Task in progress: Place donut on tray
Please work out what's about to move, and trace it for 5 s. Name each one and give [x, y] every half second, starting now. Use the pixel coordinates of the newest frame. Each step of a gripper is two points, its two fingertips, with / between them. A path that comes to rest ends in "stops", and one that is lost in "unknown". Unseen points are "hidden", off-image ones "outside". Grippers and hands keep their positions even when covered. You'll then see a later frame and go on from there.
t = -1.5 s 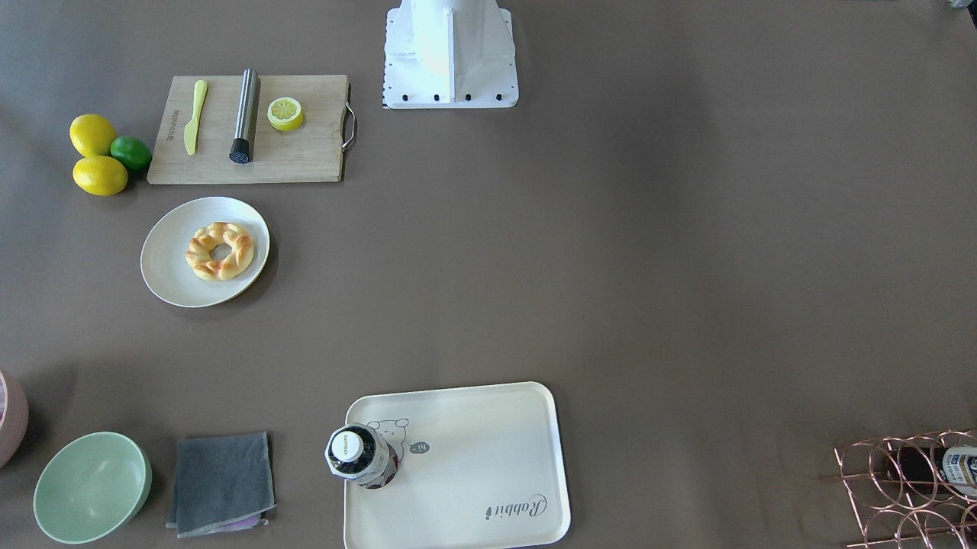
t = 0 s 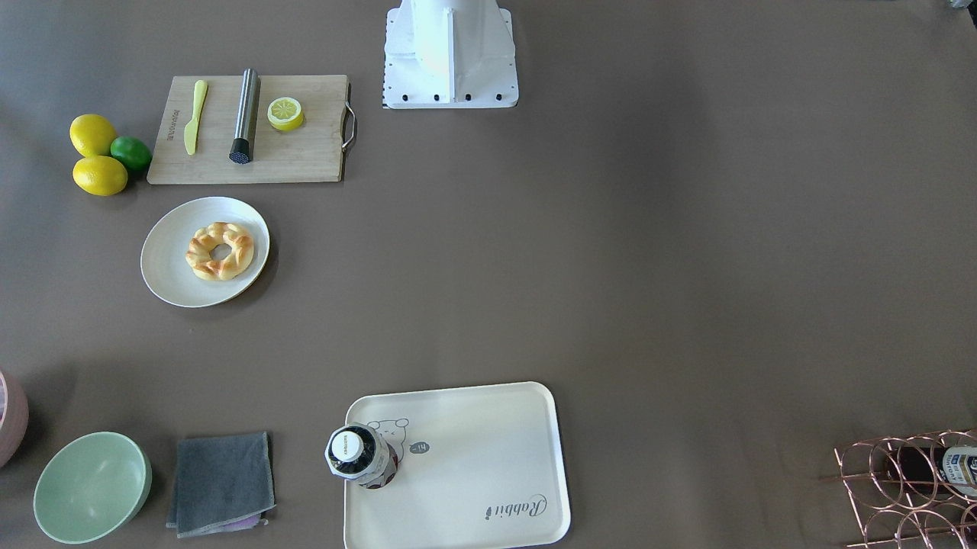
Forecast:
white plate: [205, 252] [205, 252] [205, 252] [205, 252] [205, 252] [205, 252] [205, 254] [207, 258] [215, 258] [268, 249] [349, 240]
golden twisted donut: [220, 252] [220, 252] [220, 252] [220, 252] [220, 252] [220, 252] [221, 252] [223, 253] [232, 252] [286, 244] [366, 233]
robot's left gripper: outside outside outside outside outside outside outside outside outside outside outside/[938, 143]
robot's right gripper: outside outside outside outside [7, 205]/outside [134, 253]/[82, 252] [152, 264]/[109, 263] [165, 266]/[135, 266] [157, 261]/[155, 261] [193, 244]/[191, 245] [281, 237]/[279, 237]

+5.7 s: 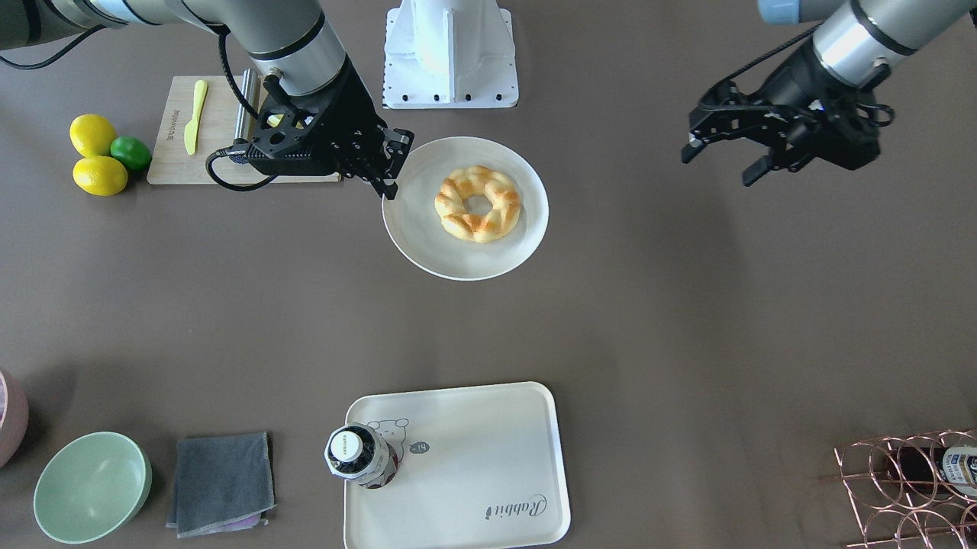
white plate: [466, 209] [472, 197] [478, 184] [479, 166] [479, 162] [478, 163] [476, 165] [491, 178] [506, 191] [518, 229] [523, 330]
golden twisted donut: [478, 204] [484, 192] [490, 180] [485, 167] [484, 164] [484, 165] [483, 165] [496, 174] [508, 183] [518, 217] [521, 313]
robot's left gripper: [743, 183]/[686, 161] [604, 159]/[548, 140] [573, 169]/[524, 151] [567, 170]/[522, 153] [565, 165]/[525, 149] [559, 154]/[527, 140] [544, 149]/[541, 147] [544, 148]/[541, 147] [552, 160]/[550, 160] [582, 194]/[580, 194] [587, 285]/[585, 286]
robot's right gripper: [391, 194]/[389, 194] [394, 189]/[391, 189] [404, 172]/[402, 172] [406, 152]/[404, 152] [406, 150]/[403, 151] [404, 154]/[402, 154] [406, 151]/[403, 151] [425, 143]/[390, 145] [419, 147]/[357, 149] [357, 179]/[294, 179] [245, 187]/[182, 188]

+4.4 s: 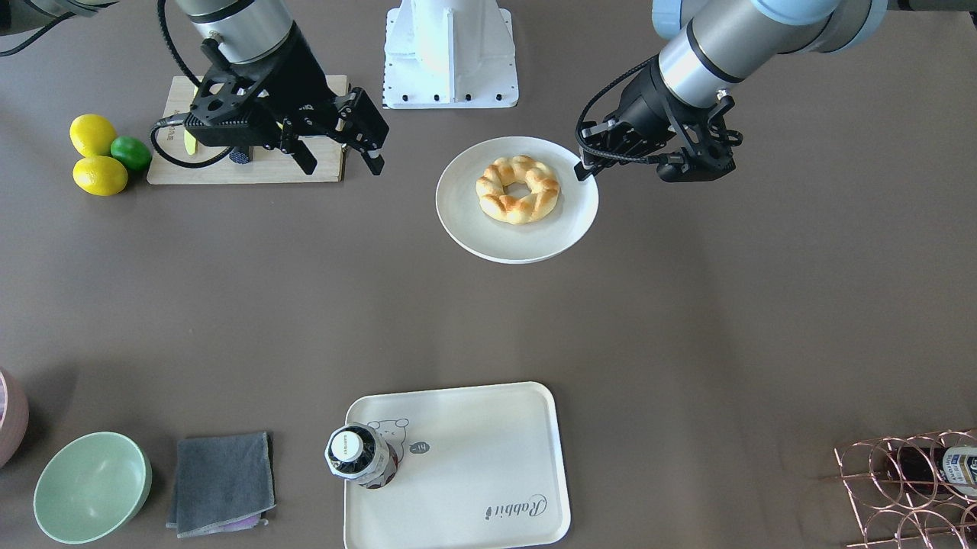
white plate: [516, 200] [522, 301] [525, 396] [513, 439] [502, 450] [488, 468] stops
golden twisted donut: [518, 189] [520, 285] [521, 376] [507, 419] [497, 432] [481, 450] [477, 455] stops
robot's left gripper: [578, 177]/[576, 178] [586, 256]/[584, 257] [583, 348]/[581, 349] [564, 391]/[562, 392] [548, 402]/[547, 403] [528, 414]/[526, 415] [526, 416]/[523, 419] [550, 408]/[522, 435] [655, 345]/[620, 369] [852, 266]/[804, 265] outside
robot's right gripper: [379, 169]/[317, 169] [283, 191]/[220, 191] [174, 178]/[109, 178] [98, 172]/[27, 176] [28, 156]/outside [15, 149]/outside [15, 149]/outside [18, 151]/outside [13, 158]/outside outside outside

